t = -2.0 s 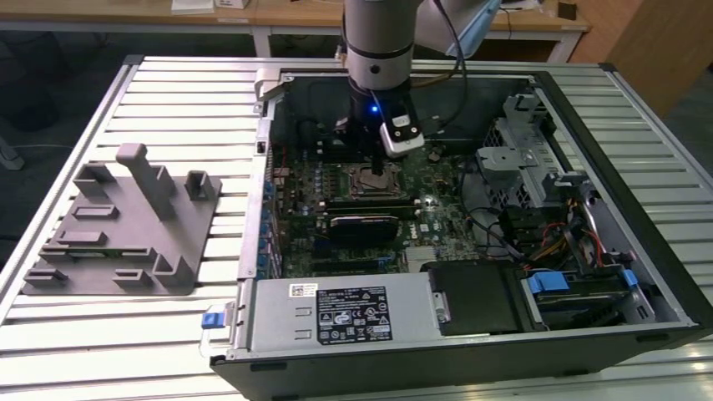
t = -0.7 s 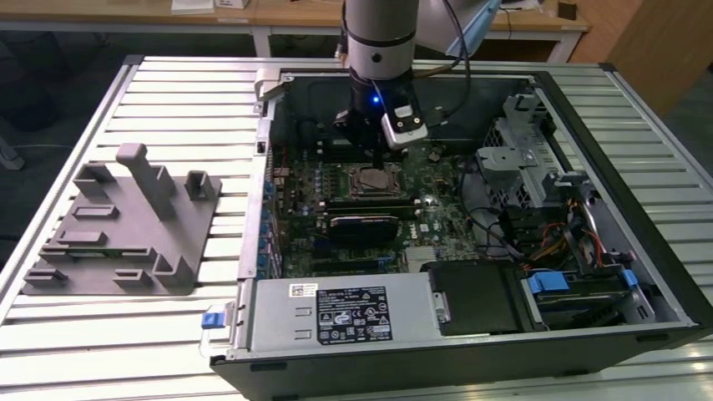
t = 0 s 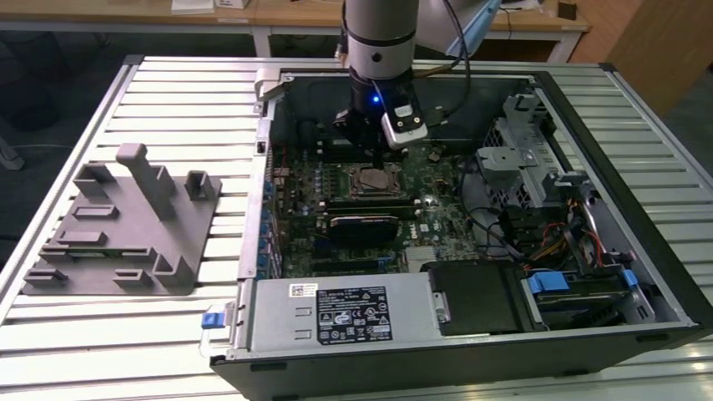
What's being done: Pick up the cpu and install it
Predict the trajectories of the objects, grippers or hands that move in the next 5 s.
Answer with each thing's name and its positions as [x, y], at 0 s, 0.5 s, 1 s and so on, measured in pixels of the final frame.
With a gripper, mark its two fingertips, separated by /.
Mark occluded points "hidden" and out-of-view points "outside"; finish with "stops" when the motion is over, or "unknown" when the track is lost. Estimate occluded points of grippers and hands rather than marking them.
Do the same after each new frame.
gripper: [378, 165]/[378, 165] [378, 165]/[378, 165] [378, 169]/[378, 169] [379, 173]/[379, 173] [380, 178]/[379, 178] [380, 182]/[380, 182] stops

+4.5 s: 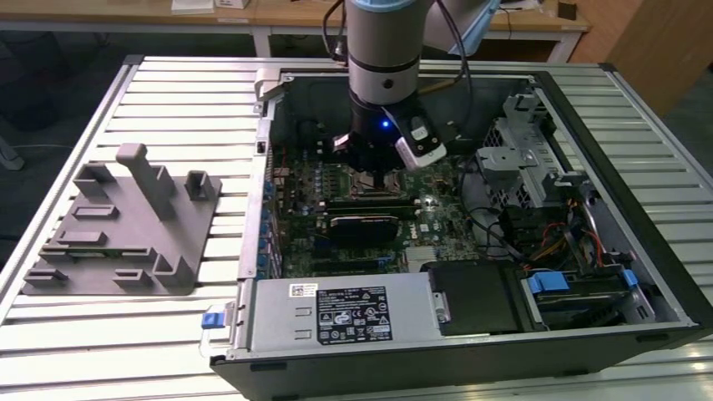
gripper: [377, 184]/[377, 184] [376, 185]/[376, 185] [373, 186]/[373, 186] [369, 187]/[369, 187] [367, 191]/[367, 191] [367, 194]/[366, 194] [365, 195]/[365, 195] [363, 195]/[363, 195] [362, 198]/[362, 198] [360, 196]/[359, 196] [356, 194]/[356, 194]

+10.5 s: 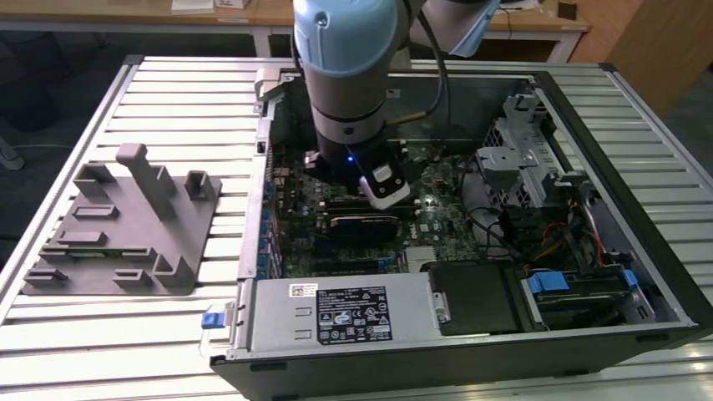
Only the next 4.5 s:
gripper: [352, 189]/[352, 189] [358, 188]/[357, 188] [362, 185]/[361, 185] [365, 183]/[365, 183] [370, 181]/[370, 181] [376, 179]/[376, 179] stops

